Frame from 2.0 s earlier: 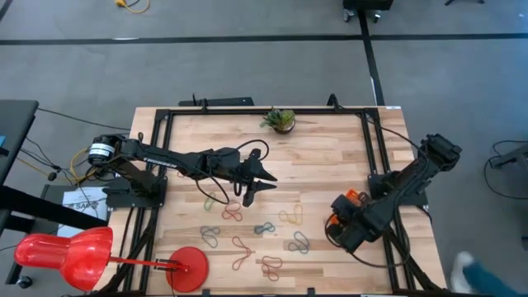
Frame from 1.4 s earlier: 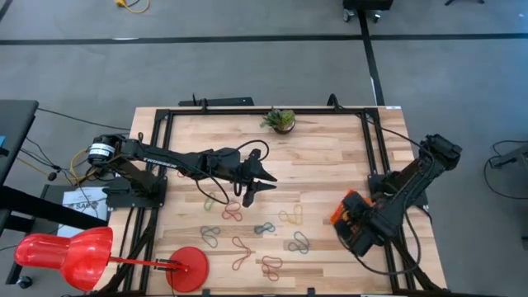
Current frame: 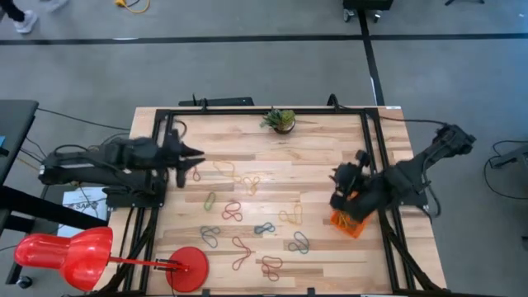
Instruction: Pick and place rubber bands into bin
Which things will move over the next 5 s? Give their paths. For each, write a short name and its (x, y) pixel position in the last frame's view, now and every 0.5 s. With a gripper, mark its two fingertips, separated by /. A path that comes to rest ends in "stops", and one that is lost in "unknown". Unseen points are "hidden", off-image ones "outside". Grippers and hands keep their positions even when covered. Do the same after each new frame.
yellow rubber band: (252, 185) (252, 185) (252, 185) (252, 185) (254, 185) (262, 180) (265, 179) (266, 180) (266, 180) (264, 180) (262, 179)
robot's left gripper: (205, 154)/(206, 159) (208, 165)/(211, 168) (242, 174)/(244, 177) (256, 184)/(258, 187) (257, 186)/(257, 186) (266, 176)/(266, 176) (266, 179)/(266, 179) (265, 176)/(265, 176) (265, 175)/(265, 175) (265, 178)/(265, 178) (260, 176)/(260, 176)
robot's right gripper: (329, 176)/(332, 170) (308, 181)/(309, 176) (295, 171)/(296, 166) (291, 161)/(293, 156) (289, 168)/(291, 163) (282, 173)/(283, 167) (264, 182)/(264, 177) (264, 183)/(263, 177) (264, 183)/(264, 178) (265, 179)/(265, 174) (265, 177)/(265, 172)

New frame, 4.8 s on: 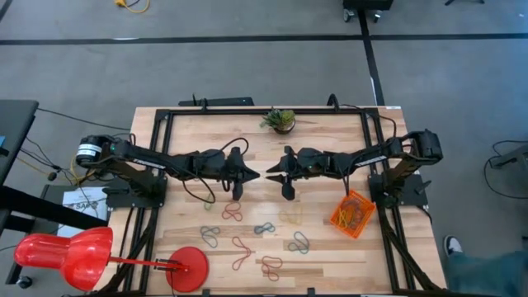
yellow rubber band: (262, 179) (262, 178) (263, 178) (263, 177) (263, 175) (274, 173) (329, 200) (347, 215) (347, 215) (347, 215) hidden
robot's left gripper: (260, 176)/(260, 176) (260, 176)/(260, 176) (259, 173)/(259, 173) (261, 172)/(261, 172) (260, 167)/(260, 167) (257, 163)/(259, 168) (253, 164)/(255, 169) (253, 164)/(254, 170) (253, 163)/(254, 168) (256, 167)/(257, 173) (256, 168)/(257, 174)
robot's right gripper: (266, 177)/(266, 172) (265, 177)/(265, 172) (265, 177)/(265, 172) (265, 177)/(265, 172) (265, 174)/(265, 174) (274, 170)/(274, 170) (328, 197)/(328, 197) (355, 220)/(355, 220) (355, 222)/(359, 220) (338, 207)/(341, 205) (335, 208)/(338, 205)

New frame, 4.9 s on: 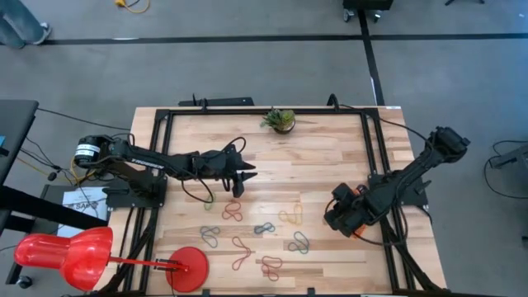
orange plastic bin: (352, 214) (356, 215) (358, 216) (361, 212) (363, 214) stops
robot's right gripper: (334, 207)/(337, 204) (336, 209)/(339, 207) (335, 214)/(338, 211) (338, 215)/(341, 211) (340, 212)/(343, 209) (339, 214)/(342, 211) (339, 215)/(342, 212) (343, 210)/(346, 207) (344, 210)/(344, 209) (355, 216)/(356, 216) (370, 220)/(372, 219)

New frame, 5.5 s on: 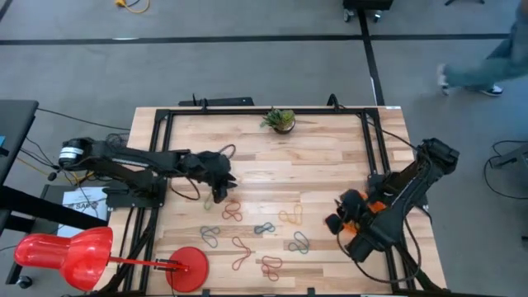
yellow rubber band: (227, 171) (227, 171) (227, 171) hidden hidden hidden (262, 184) (271, 188) (278, 188) (277, 185) (282, 185)
robot's left gripper: (235, 180)/(236, 185) (198, 150)/(200, 154) (218, 167)/(220, 171) (237, 178)/(239, 183) (240, 176)/(242, 180) (240, 175)/(240, 176) (263, 178)/(263, 178) (276, 185)/(276, 185) (277, 186)/(277, 186) (276, 174)/(276, 174) (274, 175)/(274, 175)
robot's right gripper: (336, 200)/(340, 197) (344, 149)/(347, 144) (329, 171)/(331, 167) (317, 183)/(317, 178) (317, 182)/(317, 178) (312, 180)/(313, 175) (301, 179)/(302, 174) (284, 186)/(285, 177) (273, 188)/(274, 179) (274, 185)/(274, 185) (277, 175)/(277, 175)

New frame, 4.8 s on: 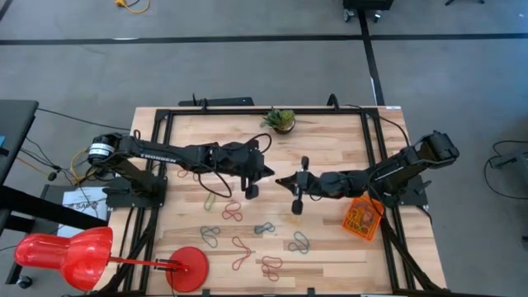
yellow rubber band: (276, 185) (289, 184) (302, 184) (316, 183) (361, 206) (361, 215) (360, 217) stops
robot's left gripper: (274, 174)/(274, 174) (274, 179)/(274, 179) (274, 173)/(274, 177) (257, 174)/(257, 180) (235, 165)/(235, 170) (235, 165)/(235, 170) (228, 166)/(229, 172) (194, 155)/(197, 160) (190, 158)/(194, 160) (190, 165)/(194, 168) (192, 167)/(196, 169)
robot's right gripper: (275, 181)/(275, 180) (278, 174)/(278, 174) (278, 176)/(278, 176) (315, 179)/(315, 179) (364, 215)/(364, 215) (367, 215)/(369, 214) (356, 208)/(358, 205) (334, 190)/(336, 186) (329, 168)/(331, 164) (310, 181)/(312, 177) (302, 168)/(305, 164)

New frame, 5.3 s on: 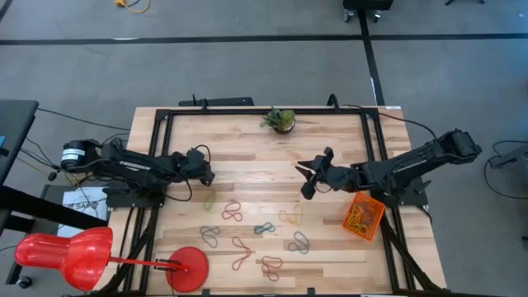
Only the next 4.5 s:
red rubber band: hidden (241, 179) (248, 185) (247, 192) (247, 198) (246, 190) stops
robot's left gripper: (202, 167)/(202, 167) (249, 175)/(249, 175) (249, 182)/(249, 182) (249, 186)/(249, 186) (247, 191)/(247, 191) (246, 190)/(246, 190) (246, 186)/(246, 186) (249, 184)/(249, 184) (250, 184)/(250, 184) (250, 178)/(250, 178)
robot's right gripper: (295, 167)/(297, 163) (274, 176)/(275, 172) (251, 183)/(251, 179) (248, 186)/(248, 182) stops

